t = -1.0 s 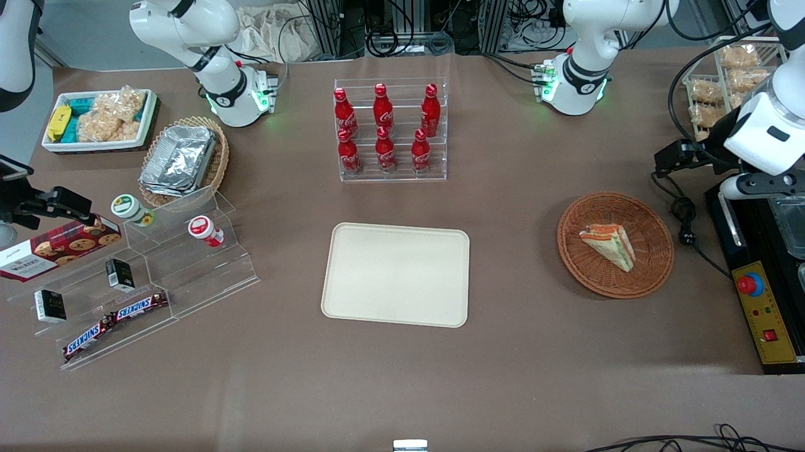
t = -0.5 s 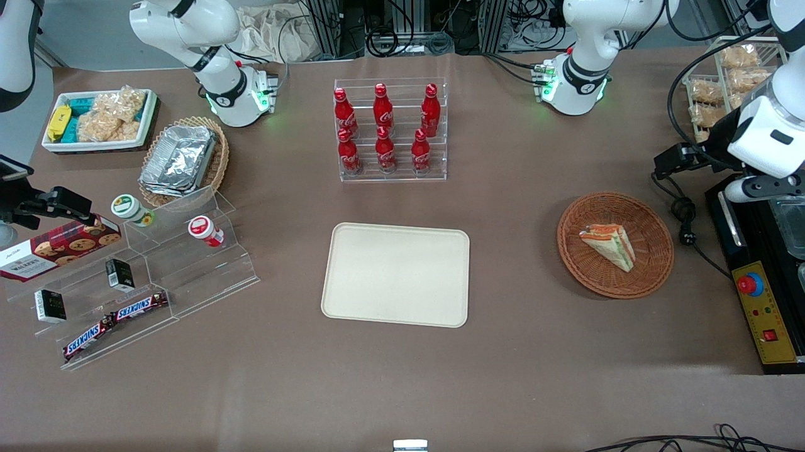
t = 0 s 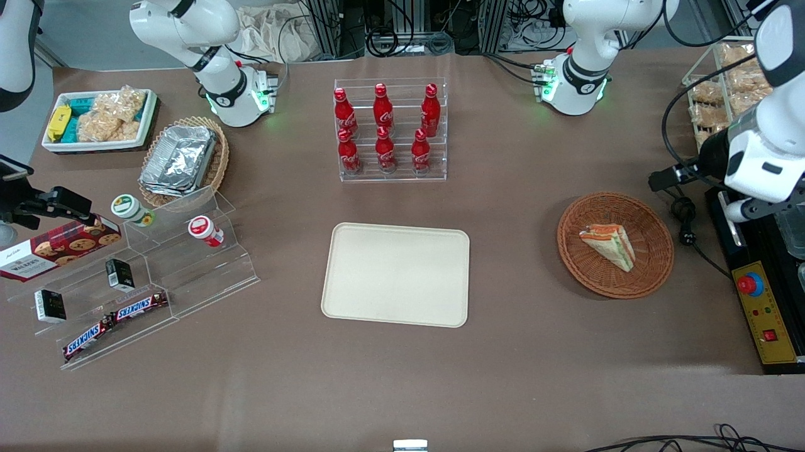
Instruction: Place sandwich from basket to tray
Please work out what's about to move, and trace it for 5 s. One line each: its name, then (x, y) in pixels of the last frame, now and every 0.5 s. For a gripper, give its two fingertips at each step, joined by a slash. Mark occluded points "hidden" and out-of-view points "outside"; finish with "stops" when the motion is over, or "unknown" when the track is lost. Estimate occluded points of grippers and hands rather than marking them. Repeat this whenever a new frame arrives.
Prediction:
wrapped triangular sandwich: (610, 245) (610, 245) (610, 245) (610, 245) (610, 245) (612, 244) (602, 231) (555, 230) (491, 255) (461, 268) (453, 271)
gripper: (655, 195)/(698, 179) (635, 220)/(669, 200) (631, 234)/(658, 213) (622, 253)/(642, 228) (606, 258)/(624, 234) (610, 252)/(617, 243) (616, 230)/(623, 225) (540, 213)/(547, 211) (469, 240)/(476, 240) (452, 260)/(459, 260) (444, 264)/(461, 266)

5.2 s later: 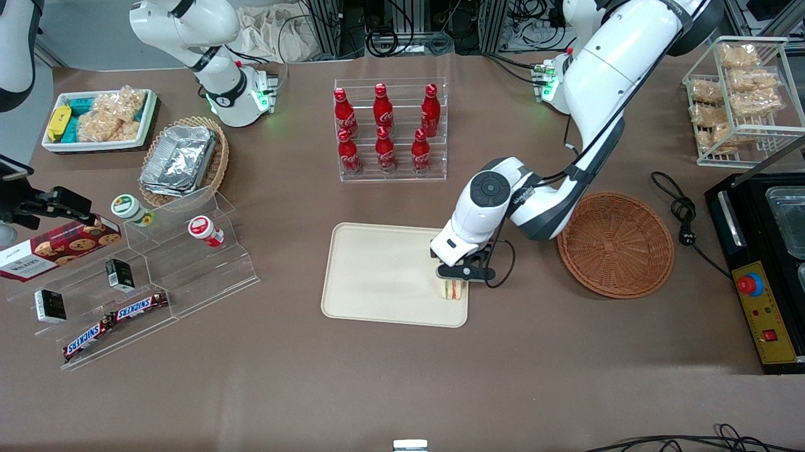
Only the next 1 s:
gripper: (440, 266)/(465, 267) (480, 283)/(518, 277) (535, 247)/(578, 238)

